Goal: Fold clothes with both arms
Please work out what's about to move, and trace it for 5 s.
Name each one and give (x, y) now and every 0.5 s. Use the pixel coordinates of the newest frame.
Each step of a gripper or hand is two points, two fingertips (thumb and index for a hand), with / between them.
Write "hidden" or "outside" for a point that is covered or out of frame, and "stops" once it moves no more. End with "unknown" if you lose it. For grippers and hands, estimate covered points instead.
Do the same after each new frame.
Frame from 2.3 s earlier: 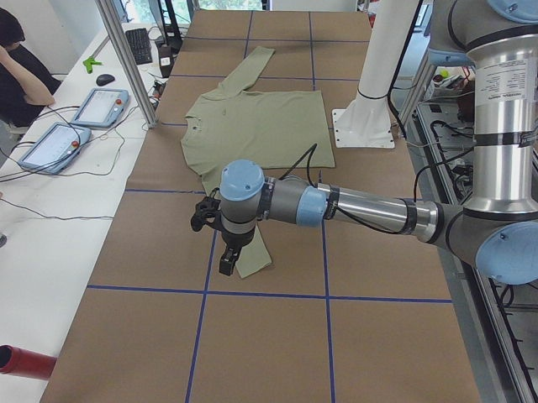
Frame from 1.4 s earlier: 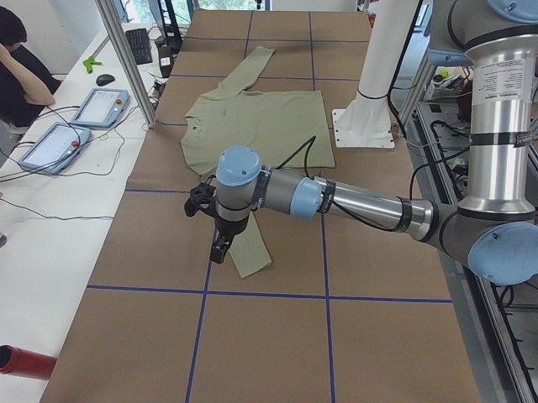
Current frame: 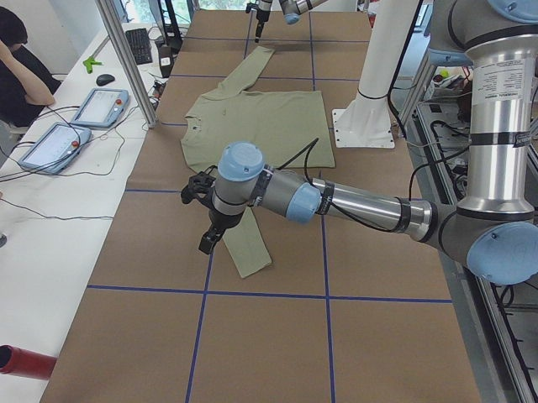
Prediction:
person's hand: outside outside outside (3, 52)/(0, 45) (5, 45)/(7, 36) (10, 45)/(9, 37) (11, 42)/(7, 33) (7, 32)/(4, 19) stops
robot's left gripper: (208, 251)/(227, 227) (209, 252)/(227, 228) (210, 253)/(228, 229) (210, 254)/(228, 230) (210, 255)/(228, 230) (210, 255)/(228, 230) (210, 256)/(228, 231) (210, 258)/(228, 233) (210, 259)/(228, 234) (211, 262)/(228, 237) (211, 265)/(228, 240)
robot's right gripper: (257, 42)/(259, 37) (257, 47)/(259, 42) (257, 49)/(259, 44) (257, 50)/(258, 47) (256, 48)/(256, 48) (254, 46)/(254, 46) (247, 39)/(248, 38) (242, 53)/(242, 52) (223, 69)/(224, 68) (215, 81)/(216, 80) (211, 94)/(211, 93)

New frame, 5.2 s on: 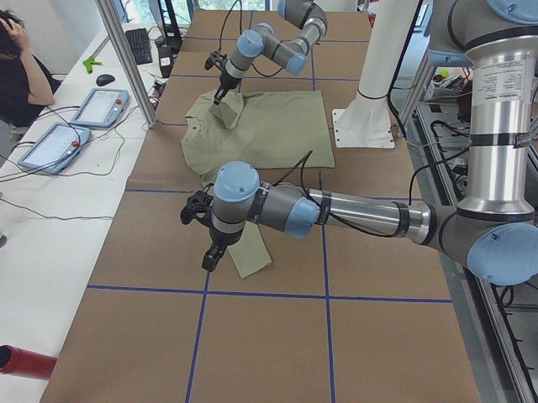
robot's left gripper: (212, 267)/(228, 241) (212, 268)/(228, 242) (212, 267)/(228, 242) (202, 260)/(220, 236) (178, 259)/(200, 237) (211, 263)/(224, 238) (242, 264)/(249, 240) (254, 267)/(257, 247) (261, 269)/(264, 250) (263, 267)/(267, 249) (265, 266)/(268, 253)
robot's right gripper: (215, 102)/(216, 102) (229, 119)/(229, 118) (219, 122)/(222, 117) (209, 117)/(216, 105) (208, 94)/(213, 82) (216, 61)/(217, 51) (225, 48)/(224, 39) stops

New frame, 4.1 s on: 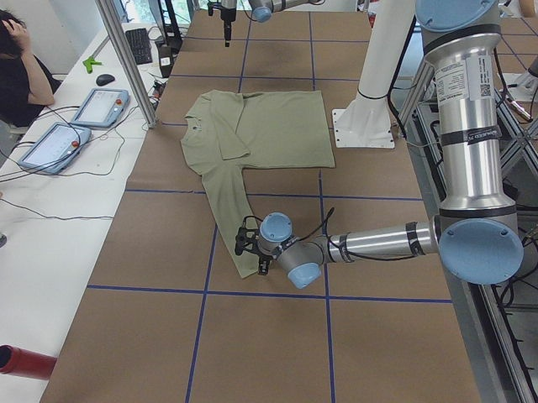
olive green long-sleeved shirt: (250, 144) (250, 144) (250, 144) (250, 144) (250, 143) (250, 142) (251, 137) (253, 133) stops
robot's left gripper: (261, 269)/(264, 250) (264, 267)/(267, 249) (265, 266)/(268, 253) (265, 265)/(267, 256) (263, 252)/(263, 252) (244, 215)/(244, 214) (216, 163)/(216, 162) (211, 104)/(211, 104) (224, 81)/(224, 80) (234, 86)/(234, 86) (245, 86)/(245, 86)
robot's right gripper: (227, 47)/(226, 39) (227, 47)/(227, 39) (227, 47)/(227, 39) (227, 47)/(227, 39) (227, 46)/(226, 38) (227, 46)/(226, 38) (227, 46)/(227, 38) (227, 42)/(226, 34) (228, 34)/(228, 26) stops

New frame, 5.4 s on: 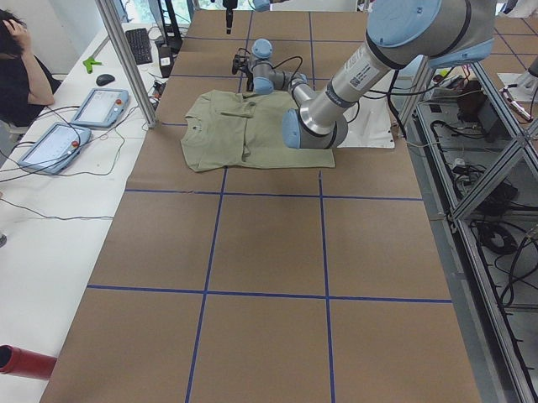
person's hand: (9, 32)/(7, 20) (9, 32)/(7, 20) (9, 32)/(6, 20) (9, 32)/(5, 20) (8, 32)/(4, 20) (7, 40)/(3, 30) (5, 48)/(1, 41) (9, 47)/(7, 39) (14, 43)/(15, 33) (20, 38)/(22, 27) (14, 37)/(17, 27)
robot's left gripper: (248, 90)/(249, 84) (237, 97)/(242, 82) (220, 123)/(228, 109) (206, 139)/(217, 124) stops
robot's right gripper: (229, 34)/(229, 26) (227, 39)/(227, 32) (227, 59)/(230, 52) (237, 86)/(239, 75) (242, 108)/(243, 94) (243, 115)/(242, 103) (246, 118)/(245, 109) (246, 116)/(246, 112) (241, 110)/(241, 110) (231, 92)/(231, 92) (227, 87)/(227, 86)

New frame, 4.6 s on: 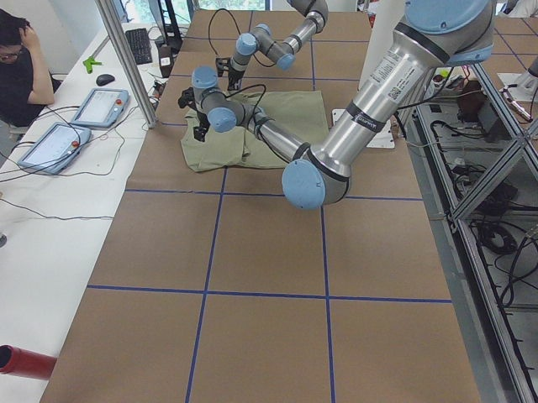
person's hand: (21, 37)/(24, 26) (12, 37)/(14, 27) (3, 37)/(4, 28) outside outside outside outside outside outside outside outside
robot's left gripper: (203, 141)/(216, 126) (203, 139)/(216, 124) (206, 139)/(218, 123) (224, 144)/(234, 126) (264, 145)/(270, 126) (302, 152)/(302, 132) (326, 161)/(323, 143) (328, 168)/(325, 151) (332, 168)/(330, 152) stops
robot's right gripper: (229, 89)/(229, 89) (226, 88)/(226, 87) (224, 94)/(222, 86) (241, 87)/(243, 78) (273, 81)/(275, 73) (295, 79)/(297, 74) (302, 83)/(304, 78) stops

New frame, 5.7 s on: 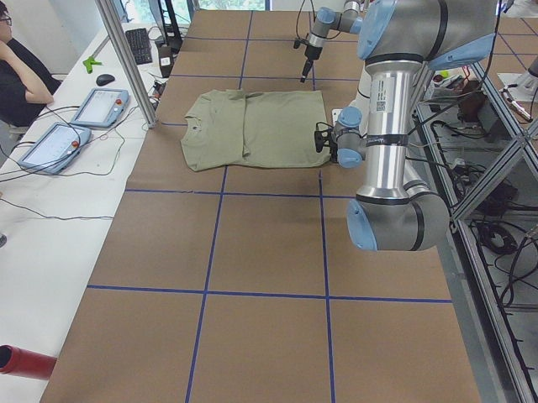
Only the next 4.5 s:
olive green long-sleeved shirt: (256, 130) (255, 130) (255, 129) (255, 129) (255, 129) (255, 129) (255, 129) (255, 128) (257, 124) (261, 119)
robot's left gripper: (331, 161)/(330, 154) (328, 152)/(328, 152) (328, 148)/(327, 147) (328, 145)/(328, 145) (327, 145)/(327, 144) (327, 145)/(327, 144) (327, 144)/(327, 143) (327, 142)/(326, 142) (331, 120)/(331, 120) (326, 98)/(326, 97)
robot's right gripper: (302, 82)/(304, 77) (303, 82)/(308, 77) (312, 86)/(320, 81) (316, 89)/(323, 84) (317, 93)/(323, 89) (318, 94)/(323, 90) (318, 95)/(321, 93) (316, 90)/(316, 90) (319, 63)/(320, 62) (317, 46)/(317, 46)

